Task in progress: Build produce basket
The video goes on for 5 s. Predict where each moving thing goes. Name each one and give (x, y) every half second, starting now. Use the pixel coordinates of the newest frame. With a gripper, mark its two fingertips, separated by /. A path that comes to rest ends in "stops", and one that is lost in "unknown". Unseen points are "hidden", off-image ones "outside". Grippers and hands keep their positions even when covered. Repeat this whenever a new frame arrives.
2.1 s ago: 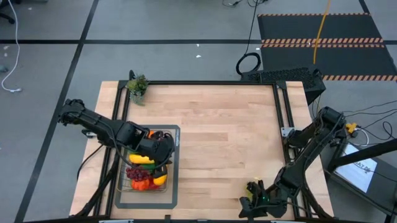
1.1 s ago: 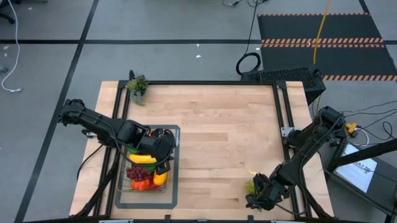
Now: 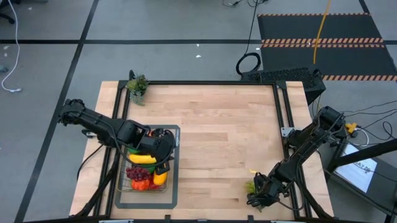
green grape bunch: (254, 194) (253, 193) (248, 190) (234, 171) (225, 138) (231, 119) (234, 112) (241, 106) (242, 108) (244, 108) (240, 124)
robot's left gripper: (172, 152)/(174, 158) (173, 152)/(174, 158) (186, 158)/(186, 164) (196, 151)/(196, 157) (196, 146)/(198, 151) (196, 145)/(198, 149) (197, 143)/(199, 147) (198, 141)/(200, 145) (198, 139)/(200, 142) (201, 136)/(203, 140) (210, 138)/(211, 143)
robot's right gripper: (263, 207)/(267, 206) (265, 205)/(266, 205) (253, 201)/(253, 200) (240, 176)/(240, 176) (234, 144)/(234, 144) (239, 129)/(239, 129) (244, 117)/(244, 117) (249, 107)/(249, 107) (249, 106)/(249, 106) (249, 107)/(249, 107) (245, 123)/(245, 123)

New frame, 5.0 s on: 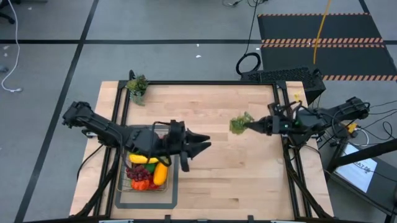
green grape bunch: (240, 124) (236, 148) (235, 149) (234, 150) (234, 151) (234, 152) (224, 151) (174, 138) (164, 138) (161, 138) (159, 138)
robot's left gripper: (210, 138)/(211, 143) (230, 136)/(234, 150) (230, 143)/(234, 155) (236, 143)/(238, 153) (237, 144)/(238, 149) (238, 147)/(238, 147) (228, 145)/(228, 146) (180, 135)/(181, 137) (170, 133)/(171, 134) (167, 135)/(168, 136) (146, 135)/(150, 139)
robot's right gripper: (245, 123)/(245, 123) (240, 148)/(240, 148) (238, 149)/(238, 149) (238, 149)/(238, 149) (238, 149)/(238, 149) (238, 149)/(238, 149) (249, 141)/(245, 141) (251, 138)/(247, 138) (249, 138)/(245, 138) stops

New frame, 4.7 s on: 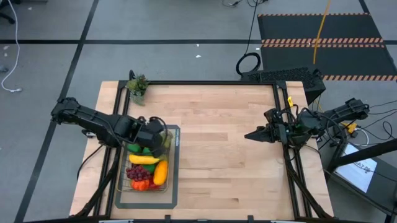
robot's left gripper: (160, 137)/(160, 138) (135, 136)/(142, 142) (141, 131)/(148, 136) (150, 117)/(155, 125) (169, 112)/(169, 113) (167, 117)/(167, 118) (164, 118)/(164, 119) (158, 121)/(158, 121) stops
robot's right gripper: (249, 136)/(245, 136) (249, 137)/(245, 137) (249, 137)/(245, 136) (253, 138)/(251, 133) (247, 127)/(247, 127) (242, 129)/(242, 129) (240, 133)/(240, 133) (242, 134)/(242, 134) (245, 132)/(245, 132) (251, 133)/(251, 133) (249, 131)/(249, 131)

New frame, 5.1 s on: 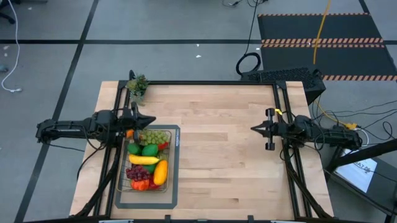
robot's left gripper: (157, 119)/(157, 119) (156, 118)/(156, 119) (150, 121)/(150, 121) (148, 120)/(148, 120) (153, 126)/(153, 126) (155, 130)/(155, 130) stops

